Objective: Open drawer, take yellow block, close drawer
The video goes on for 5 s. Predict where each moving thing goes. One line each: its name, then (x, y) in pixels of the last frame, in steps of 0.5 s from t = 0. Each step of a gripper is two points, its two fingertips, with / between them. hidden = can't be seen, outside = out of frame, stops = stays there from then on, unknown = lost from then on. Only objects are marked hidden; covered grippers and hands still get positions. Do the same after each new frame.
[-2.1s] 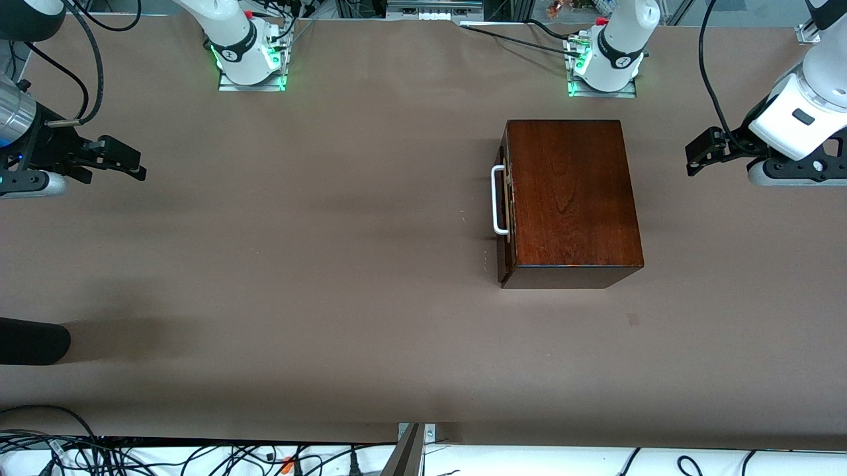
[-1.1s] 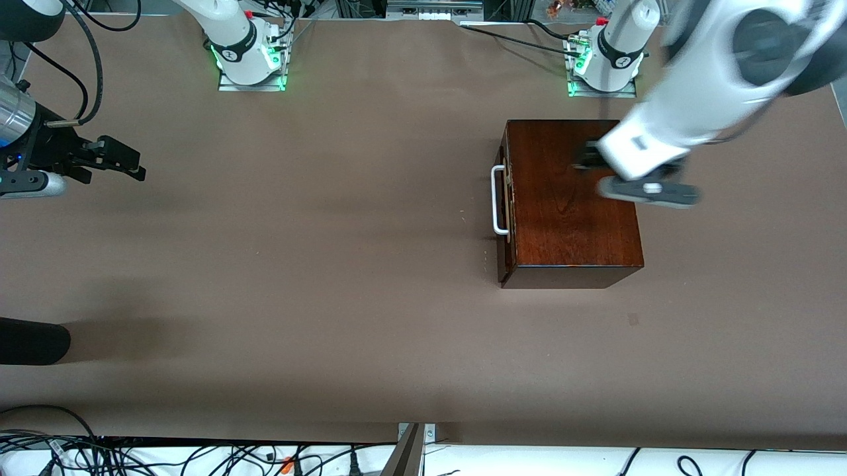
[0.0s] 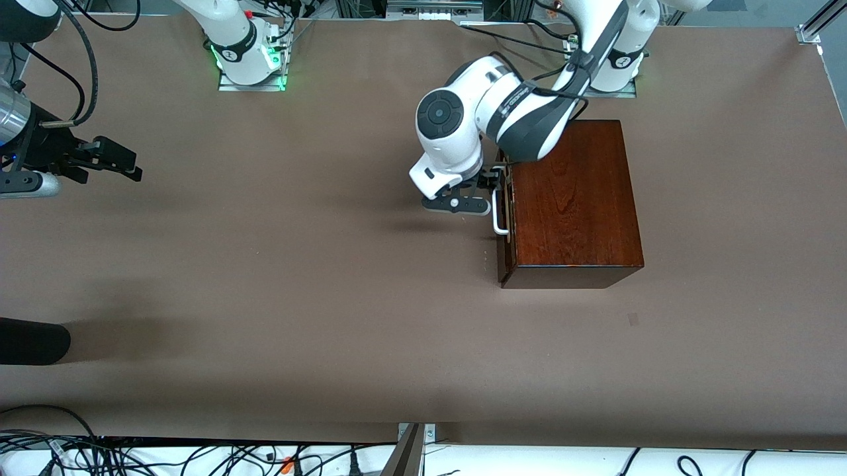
wooden drawer with white handle: (561, 202) (561, 202) (561, 202) (561, 202) (560, 202) (551, 202) (535, 202) (527, 202) (520, 202) (514, 202) (511, 202)
yellow block: hidden hidden hidden hidden hidden hidden (500, 182) (494, 182) (489, 182) (483, 182) (480, 181)
robot's left gripper: (452, 188)/(491, 191) (454, 202)/(492, 200) (459, 208)/(495, 203) (464, 213)/(500, 208) (463, 216)/(499, 210) (449, 215)/(485, 209) (431, 209)/(467, 204) (425, 210)/(461, 203) (414, 209)/(450, 203) (411, 209)/(448, 202) (408, 196)/(446, 192)

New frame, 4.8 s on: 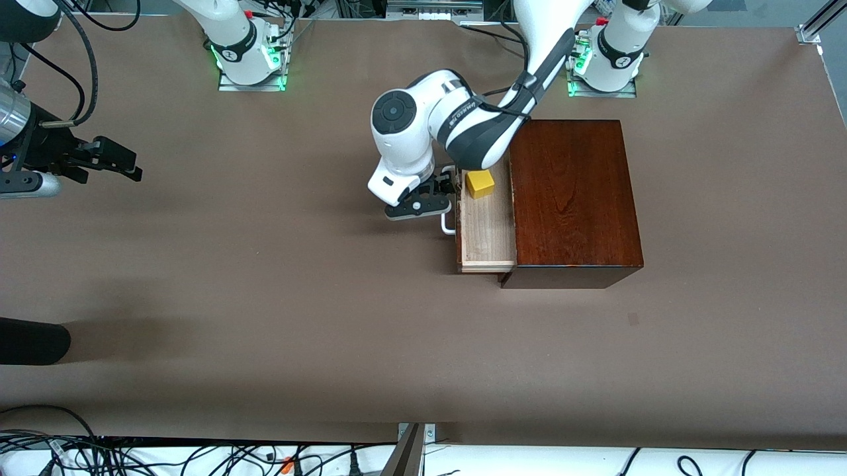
robot's left gripper: (404, 204)/(442, 198) (431, 186)/(473, 187) (555, 177)/(608, 187) (669, 176)/(725, 181) (680, 163)/(736, 168) stops
robot's right gripper: (88, 178)/(137, 176) (88, 178)/(137, 176) (96, 179)/(145, 176) (188, 175)/(237, 159) (321, 160)/(361, 131) (433, 168)/(450, 133) (473, 184)/(481, 149) (474, 194)/(476, 161) (479, 192)/(477, 160) (481, 196)/(479, 166) (482, 196)/(480, 171)

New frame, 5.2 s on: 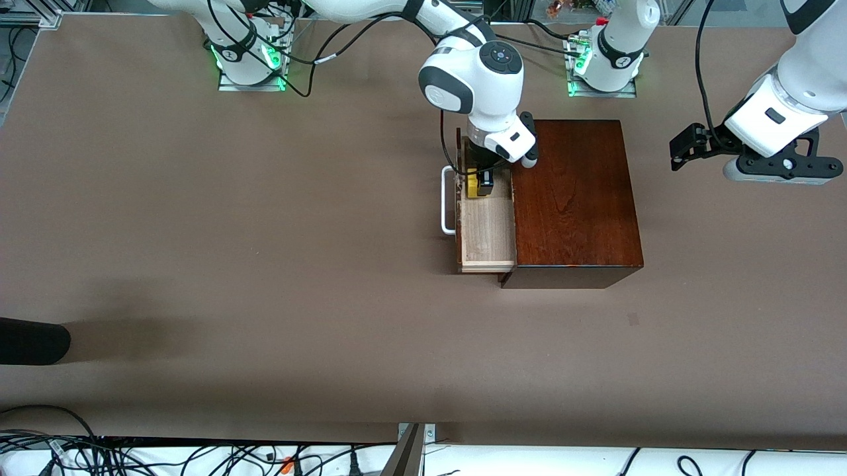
yellow block: (478, 182) (475, 172) (421, 178) (318, 213) (208, 232) (207, 236) (229, 231) (237, 229) stops
robot's left gripper: (678, 165)/(732, 167) (677, 165)/(731, 167) (677, 165)/(731, 167) (676, 165)/(731, 168) (676, 165)/(731, 168) (627, 153)/(678, 161) (510, 160)/(550, 186) (445, 174)/(460, 207) (415, 197)/(415, 207) (431, 199)/(430, 205) (439, 209)/(438, 209)
robot's right gripper: (481, 193)/(480, 176) (478, 186)/(478, 167) (453, 175)/(458, 153) (310, 220)/(330, 196) (208, 244)/(232, 226) (195, 240)/(217, 232) (219, 234)/(239, 229) (225, 233)/(246, 232) (192, 234)/(229, 232) (133, 188)/(180, 183) (116, 181)/(166, 176)

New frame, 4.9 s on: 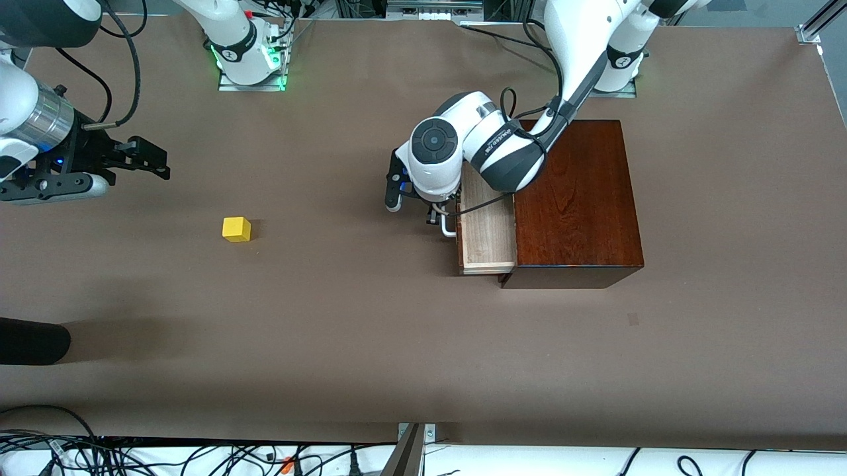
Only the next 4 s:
wooden drawer with white handle: (513, 202) (525, 202) (543, 202) (561, 202) stops
robot's left gripper: (438, 208)/(438, 209) (448, 208)/(448, 208) (468, 207)/(468, 207) (490, 211)/(490, 211) (488, 208)/(489, 219) (534, 182)/(558, 221) (630, 194)/(683, 221) (684, 186)/(742, 190) (692, 169)/(748, 170)
robot's right gripper: (116, 180)/(165, 175) (108, 185)/(160, 180) (109, 194)/(161, 190) (108, 200)/(161, 196) stops

